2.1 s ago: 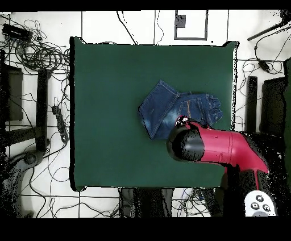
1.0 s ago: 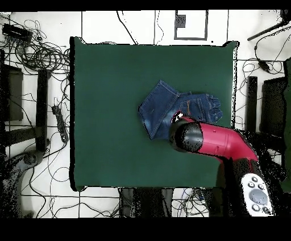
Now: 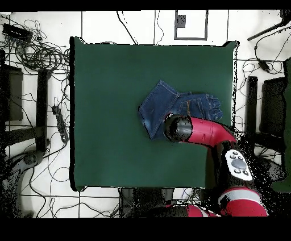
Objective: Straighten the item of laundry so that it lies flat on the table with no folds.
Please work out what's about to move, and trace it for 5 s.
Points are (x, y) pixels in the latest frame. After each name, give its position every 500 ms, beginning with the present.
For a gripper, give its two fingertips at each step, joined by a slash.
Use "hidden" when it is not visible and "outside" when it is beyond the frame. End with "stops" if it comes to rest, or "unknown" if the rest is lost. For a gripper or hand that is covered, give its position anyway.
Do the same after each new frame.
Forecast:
gripper: (173, 120)/(180, 125) (171, 117)/(178, 121) (170, 113)/(178, 118) (172, 110)/(179, 114) (174, 105)/(181, 110) (178, 105)/(186, 110) (179, 101)/(186, 107) (179, 95)/(186, 101) (181, 88)/(188, 95) (177, 79)/(184, 86) (170, 78)/(175, 85)

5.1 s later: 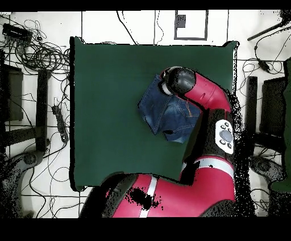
gripper: (168, 79)/(174, 86) (161, 84)/(166, 91) (157, 90)/(162, 97) (156, 90)/(161, 97) (156, 90)/(161, 97) (160, 91)/(160, 91) (160, 91)/(160, 91) (154, 93)/(154, 93) (152, 97)/(152, 97) (160, 102)/(160, 102) (173, 108)/(173, 108)

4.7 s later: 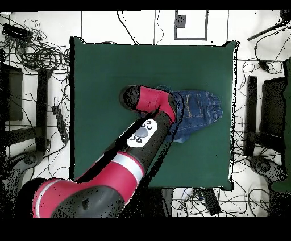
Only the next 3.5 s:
gripper: (164, 104)/(164, 104) (175, 111)/(175, 111) (176, 110)/(176, 110) (172, 105)/(172, 105) (171, 99)/(171, 99) (168, 86)/(168, 86) (162, 75)/(162, 75) (151, 76)/(151, 76)

